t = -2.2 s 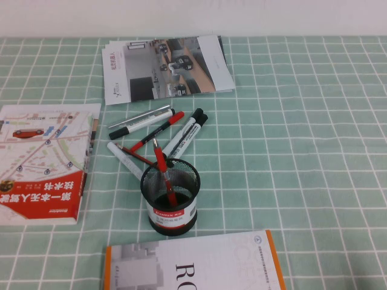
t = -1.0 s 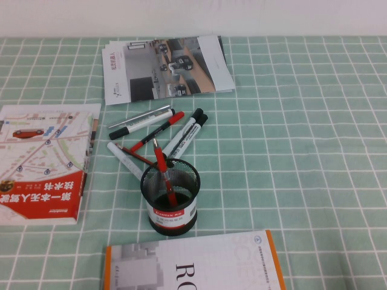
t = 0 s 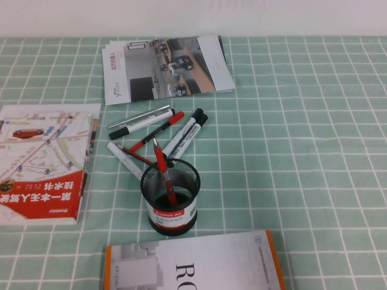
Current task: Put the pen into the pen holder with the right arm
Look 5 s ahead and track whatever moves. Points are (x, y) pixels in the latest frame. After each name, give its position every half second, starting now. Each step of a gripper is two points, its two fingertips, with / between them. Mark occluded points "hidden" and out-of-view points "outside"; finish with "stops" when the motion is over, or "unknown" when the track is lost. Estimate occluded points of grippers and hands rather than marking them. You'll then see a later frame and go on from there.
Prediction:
white marker with black cap: (187, 140) (187, 140) (187, 140) (187, 140) (191, 142) (199, 144) (213, 134) (236, 113) (265, 98) (239, 97) (180, 131)
robot's right gripper: outside (349, 126)/(349, 126) (245, 113)/(245, 113) (195, 125)/(201, 125) (183, 134)/(201, 136) (195, 143)/(210, 143) (205, 143)/(212, 142) (232, 102)/(239, 101) (259, 91)/(267, 90) (223, 83)/(231, 78) (175, 138)/(181, 134)

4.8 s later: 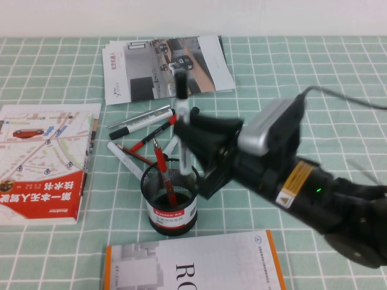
white marker with black cap: (183, 123) (174, 143) (175, 155) (173, 175) stops
robot's right gripper: (179, 125)/(185, 120) (170, 142)/(176, 138) (171, 155)/(178, 150) (168, 158)/(180, 149) (245, 144)/(246, 144) (346, 222)/(346, 221) (385, 243)/(385, 243) outside outside outside outside

